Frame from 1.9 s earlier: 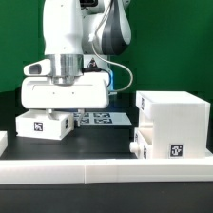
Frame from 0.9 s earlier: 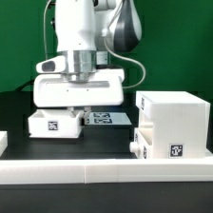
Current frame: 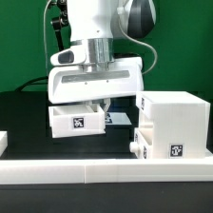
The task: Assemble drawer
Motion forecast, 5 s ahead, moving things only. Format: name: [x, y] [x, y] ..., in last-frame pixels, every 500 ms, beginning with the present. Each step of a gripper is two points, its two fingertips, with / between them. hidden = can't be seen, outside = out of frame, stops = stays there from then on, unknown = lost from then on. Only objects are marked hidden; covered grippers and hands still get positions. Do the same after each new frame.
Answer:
small white drawer with knob: [78, 120] [87, 123] [95, 123] [102, 122] [105, 123] [109, 123] [99, 123] [107, 123] [109, 123] [117, 125] [118, 126]
gripper: [97, 120]/[99, 120] [98, 121]/[100, 121] [97, 122]/[98, 121] [96, 120]/[96, 120] [95, 119]/[95, 119] [96, 118]/[96, 118] [91, 119]/[91, 119] [94, 120]/[93, 119] [94, 121]/[94, 120] [101, 123]/[101, 122] [103, 123]/[103, 123]

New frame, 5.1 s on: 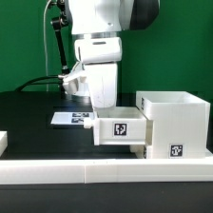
small white drawer with knob: [118, 126] [118, 127] [118, 126] [118, 125] [122, 126] [124, 127] [125, 127] [124, 127] [124, 127] [124, 127] [126, 127]
gripper: [103, 124]/[103, 123] [103, 124]/[103, 124] [103, 124]/[103, 124] [104, 123]/[103, 122] [106, 122]/[106, 122] [107, 124]/[107, 123] stops

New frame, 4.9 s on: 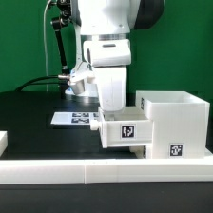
small white drawer with knob: [125, 127] [132, 127] [134, 127] [134, 127] [134, 127] [134, 127] [134, 127] [134, 127] [137, 126] [151, 126] [152, 126]
gripper: [108, 124]/[108, 123] [114, 124]/[114, 124] [118, 124]/[118, 123] [119, 123]/[117, 116] [114, 106]/[112, 99] [100, 103]/[99, 96] [89, 120]/[87, 111] [100, 133]/[98, 122] [105, 133]/[102, 122] [124, 132]/[119, 120] [126, 133]/[121, 121]

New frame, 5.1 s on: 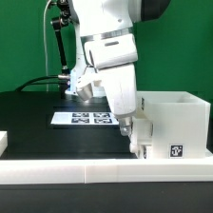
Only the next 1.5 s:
small white drawer with knob: [152, 126] [154, 126] [160, 126] [162, 126]
gripper: [125, 133]/[120, 121] [126, 132]/[118, 122] [132, 133]/[124, 123] [133, 133]/[125, 122]

